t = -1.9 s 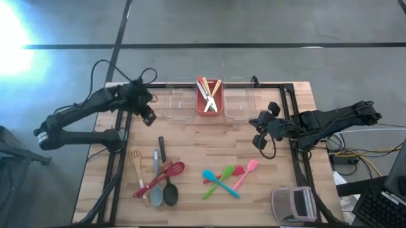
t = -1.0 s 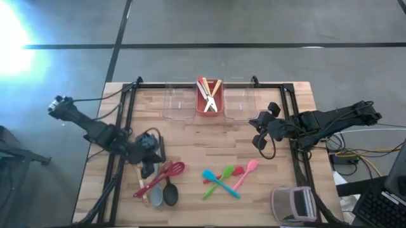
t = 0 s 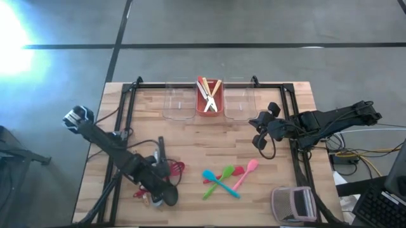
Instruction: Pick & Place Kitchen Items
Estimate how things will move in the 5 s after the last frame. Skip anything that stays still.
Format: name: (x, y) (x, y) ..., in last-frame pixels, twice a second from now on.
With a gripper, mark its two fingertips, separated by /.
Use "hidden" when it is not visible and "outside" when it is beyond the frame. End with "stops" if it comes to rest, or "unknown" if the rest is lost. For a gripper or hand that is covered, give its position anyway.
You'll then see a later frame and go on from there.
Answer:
red slotted spoon: (161, 179) (161, 179) (161, 179) (161, 179) (162, 179) (163, 179) (164, 179) (169, 161) (178, 142) (190, 119) (193, 90)
robot's left gripper: (162, 181)/(164, 189) (160, 181)/(162, 189) (160, 178)/(161, 185) (161, 179)/(162, 186) (160, 178)/(162, 184) (161, 179)/(162, 181) (165, 182)/(166, 184) (173, 165)/(173, 167) (184, 138)/(185, 140) (196, 115)/(197, 117) (196, 86)/(197, 88)

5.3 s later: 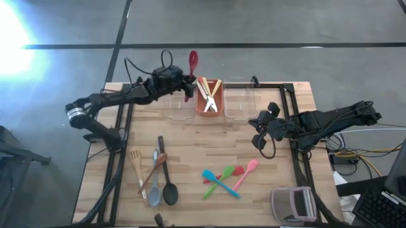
red slotted spoon: (191, 74) (187, 80) (183, 86) (181, 90) (182, 91) (184, 92) stops
robot's left gripper: (194, 76)/(195, 77) (191, 82)/(192, 82) (186, 86)/(187, 87) (184, 93)/(185, 93) (183, 93)/(185, 93) (184, 88)/(189, 89) (186, 88)/(193, 90) (185, 88)/(192, 90) (184, 85)/(190, 89) (186, 100)/(190, 106) (187, 124)/(187, 132)
robot's right gripper: (248, 122)/(249, 121) (249, 122)/(249, 121) (248, 123)/(249, 122) (248, 123)/(248, 122) (248, 123)/(248, 122) (248, 123)/(249, 122) (248, 123)/(249, 122) (248, 123)/(249, 123) (248, 123)/(249, 123) (246, 131)/(246, 130) (242, 147)/(242, 146)

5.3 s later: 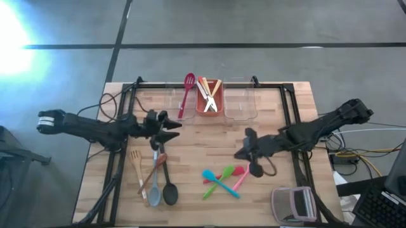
turquoise silicone spoon: (219, 182) (219, 182) (219, 182) (219, 182) (219, 182) (220, 182) (220, 181) (221, 181) (223, 177) (226, 164) (228, 148)
robot's left gripper: (181, 124)/(178, 132) (177, 123)/(174, 132) (172, 129)/(166, 139) stops
robot's right gripper: (234, 158)/(234, 157) (227, 176)/(226, 170) (224, 187)/(223, 179) (220, 190)/(221, 182) (222, 188)/(224, 181) (220, 189)/(222, 182) (222, 184)/(223, 181) (222, 184)/(222, 183) (224, 183)/(224, 182) (227, 166)/(227, 165) (227, 149)/(228, 148)

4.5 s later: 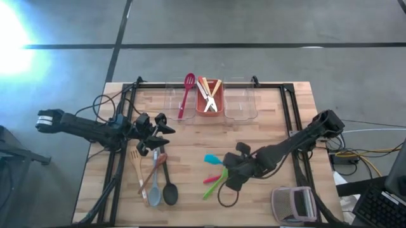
turquoise silicone spoon: (226, 164) (228, 148) (227, 123) (230, 114) (233, 105) (236, 98) (236, 101) (237, 103) stops
robot's left gripper: (174, 130)/(168, 139) (174, 130)/(168, 140) (178, 125)/(175, 134) (177, 112)/(181, 121) (175, 108)/(180, 117) (175, 109)/(180, 117) stops
robot's right gripper: (227, 166)/(227, 165) (227, 149)/(228, 148) (227, 126)/(227, 125) (232, 98)/(233, 97) (231, 92)/(232, 92) (236, 102)/(237, 101) (235, 101)/(236, 101) (238, 107)/(238, 107) (234, 107)/(237, 105) (232, 98)/(235, 96) (236, 97)/(238, 95)

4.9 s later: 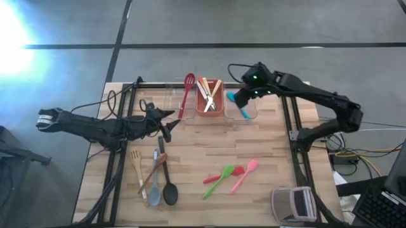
brown wooden spoon: (154, 172) (154, 172) (154, 172) (154, 172) (154, 172) (154, 172) (154, 172) (154, 171) (155, 170) (156, 169) (158, 162)
robot's left gripper: (174, 111)/(180, 119) (176, 115)/(180, 123) (174, 120)/(176, 129) (160, 133)/(164, 139) (151, 158)/(156, 164) (147, 169)/(151, 175) (149, 169)/(153, 175) (153, 170)/(157, 176) (156, 170)/(157, 172) (156, 170)/(157, 171) (160, 164)/(161, 165)
robot's right gripper: (235, 95)/(238, 94) (235, 116)/(236, 113) (238, 140)/(238, 139) (242, 148)/(242, 147) stops

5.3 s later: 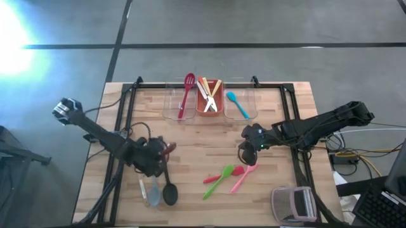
brown wooden spoon: (159, 157) (165, 125) (169, 113) (174, 106) (179, 99) (178, 101) stops
robot's left gripper: (162, 158)/(163, 159) (167, 122)/(168, 123) (175, 94)/(176, 95) (179, 89)/(180, 90) (180, 96)/(181, 96) (180, 98)/(181, 99) (179, 95)/(184, 96) (178, 89)/(182, 91) (171, 98)/(172, 103) (177, 122)/(178, 130) (184, 138)/(186, 146)
robot's right gripper: (239, 147)/(239, 147) (239, 147)/(239, 147) (238, 146)/(239, 146) (238, 145)/(238, 145) (238, 145)/(238, 145) (238, 145)/(238, 145) (238, 145)/(238, 145) (238, 145)/(238, 145) (238, 145)/(238, 145) (237, 150)/(237, 150) (238, 156)/(238, 156)

